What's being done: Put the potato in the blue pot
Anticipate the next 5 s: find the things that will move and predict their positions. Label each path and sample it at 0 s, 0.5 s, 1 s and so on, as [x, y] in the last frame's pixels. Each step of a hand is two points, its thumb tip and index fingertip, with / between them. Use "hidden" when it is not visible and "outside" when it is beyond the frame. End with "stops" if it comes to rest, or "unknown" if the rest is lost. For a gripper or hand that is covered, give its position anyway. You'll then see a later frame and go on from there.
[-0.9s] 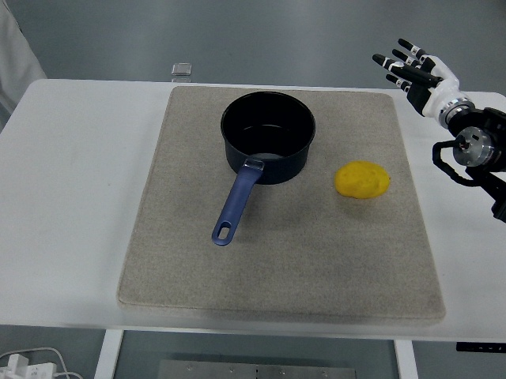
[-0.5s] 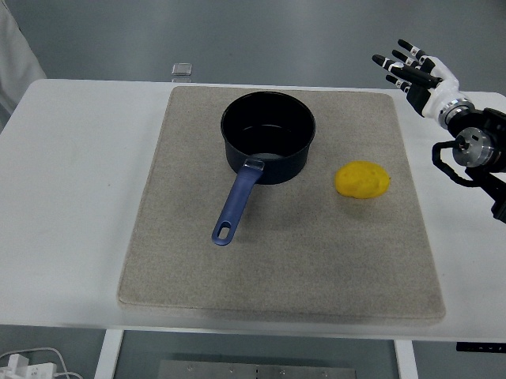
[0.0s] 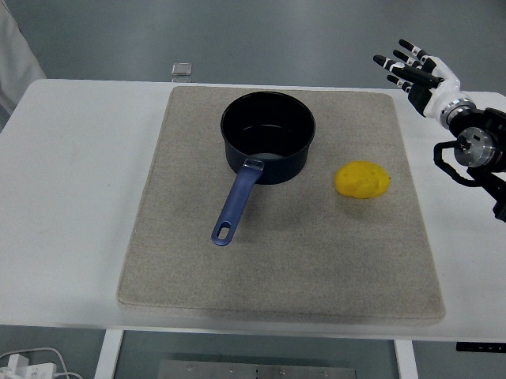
yellow potato: [362, 180] [362, 180] [362, 180] [362, 180] [362, 180] [362, 180] [362, 180] [363, 180] [365, 180] [368, 172] [388, 125]
five-fingered robot hand: [374, 58]/[400, 42] [374, 55]/[400, 38] [357, 65]/[378, 27] [369, 95]/[379, 38] [389, 145]/[379, 81] [375, 182]/[360, 122] [364, 199]/[348, 144] [359, 203]/[342, 159] [357, 201]/[341, 166] [358, 190]/[344, 159] [376, 142]/[363, 110]

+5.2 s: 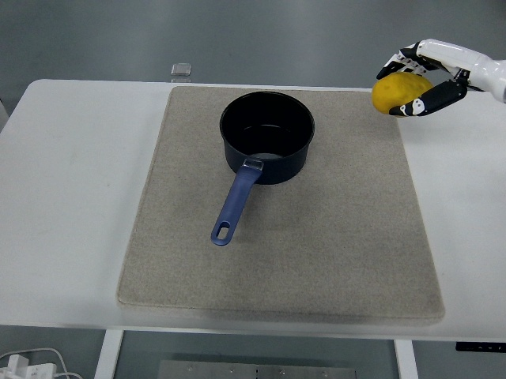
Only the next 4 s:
yellow potato: [402, 94] [336, 85] [284, 96] [268, 124] [263, 129] [268, 137] stops
five-fingered robot hand: [390, 111]/[377, 77] [324, 103]/[310, 69] [273, 113]/[259, 81] [257, 139]/[246, 110] [252, 144]/[241, 114] [251, 142]/[237, 99] [264, 88]/[264, 33] [336, 47]/[359, 14] [365, 76]/[390, 59]

